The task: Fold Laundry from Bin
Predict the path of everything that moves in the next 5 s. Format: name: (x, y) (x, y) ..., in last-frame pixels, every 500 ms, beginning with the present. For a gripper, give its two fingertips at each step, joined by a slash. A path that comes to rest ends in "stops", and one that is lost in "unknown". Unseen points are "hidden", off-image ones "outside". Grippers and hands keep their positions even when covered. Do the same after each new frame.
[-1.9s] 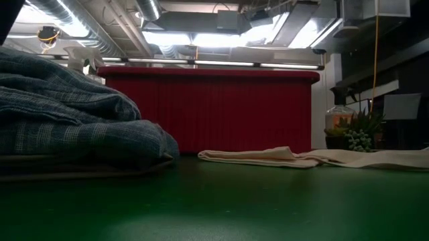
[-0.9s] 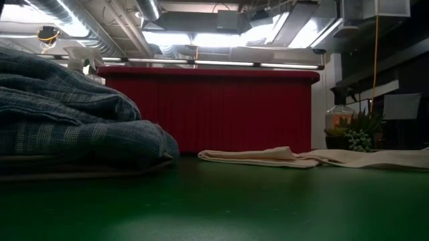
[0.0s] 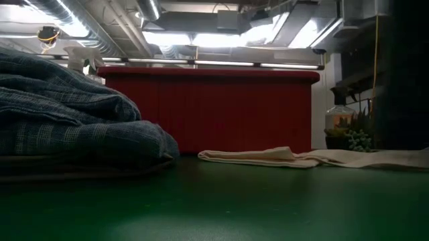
dark green garment: (410, 77) hidden hidden hidden (114, 60) (194, 108) (214, 120) stops

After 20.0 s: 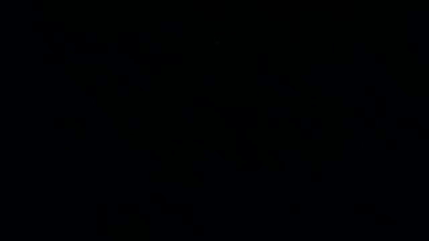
dark green garment: (214, 120) (214, 120) (214, 120) (214, 120) (214, 120) (214, 120) (205, 118) (181, 110) (179, 122) stops
left gripper: outside outside outside outside outside outside outside outside (75, 48)/(86, 46) (70, 57)/(81, 55) (64, 68)/(75, 67)
right gripper: outside outside outside outside outside outside outside (333, 82)/(339, 83) (328, 94)/(334, 94) (324, 98)/(330, 98) (322, 97)/(328, 97)

